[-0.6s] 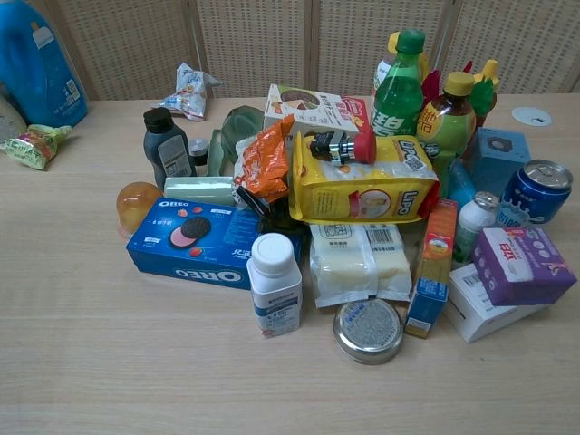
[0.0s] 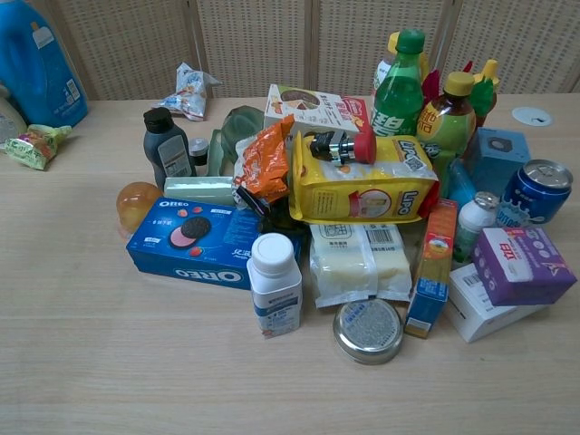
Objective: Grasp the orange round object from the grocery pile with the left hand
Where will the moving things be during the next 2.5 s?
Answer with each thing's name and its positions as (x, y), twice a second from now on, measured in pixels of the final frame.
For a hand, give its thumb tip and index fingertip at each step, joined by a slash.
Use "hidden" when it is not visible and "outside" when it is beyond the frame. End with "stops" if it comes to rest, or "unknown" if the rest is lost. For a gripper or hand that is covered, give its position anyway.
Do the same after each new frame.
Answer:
orange round jelly cup: (140, 208) (140, 208) (140, 208) (140, 208) (136, 210) (121, 216)
dark bottle with black cap: (169, 150) (169, 150) (172, 149) (181, 145) stops
orange snack bag: (264, 162) (264, 162) (264, 162) (264, 162) (257, 165) (232, 175)
left robot hand: outside (63, 215)/(115, 129) (102, 231)/(148, 154) (128, 238)/(173, 173) (128, 239)/(169, 180) (130, 231)/(145, 195)

